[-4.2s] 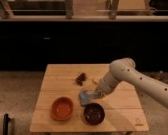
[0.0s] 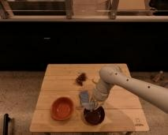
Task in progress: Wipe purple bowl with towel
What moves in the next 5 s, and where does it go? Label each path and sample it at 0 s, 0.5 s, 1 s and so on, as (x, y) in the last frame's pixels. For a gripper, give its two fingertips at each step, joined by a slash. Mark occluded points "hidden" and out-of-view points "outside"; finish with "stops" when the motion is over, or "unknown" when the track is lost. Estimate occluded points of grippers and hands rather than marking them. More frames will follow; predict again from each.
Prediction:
gray towel: (89, 106) (89, 107) (89, 108) (88, 110) (88, 109) (88, 108) (85, 113) (91, 119) (94, 115) (92, 110) (87, 111)
robot's right gripper: (92, 106)/(91, 106) (93, 108)/(92, 107) (92, 109)/(91, 108) (91, 110)/(90, 109) (92, 110)/(91, 109) (90, 109)/(89, 108) (88, 114)/(87, 113) (93, 121)/(92, 120) (98, 116)/(97, 115) (95, 111)/(94, 110) (88, 111)/(87, 110)

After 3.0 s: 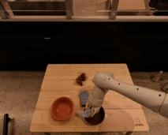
gray towel: (85, 113) (91, 119) (94, 115) (92, 110) (87, 111) (85, 116) (90, 116) (93, 113) (90, 113) (87, 112) (84, 112)
robot's right gripper: (88, 114)/(87, 113) (93, 121)/(92, 120) (98, 116)/(97, 115) (95, 111)/(94, 110) (88, 111)/(87, 110) (88, 117)/(87, 116) (95, 118)/(94, 117) (96, 114)/(95, 113) (93, 108)/(92, 108) (88, 108)/(87, 107) (89, 113)/(88, 112)

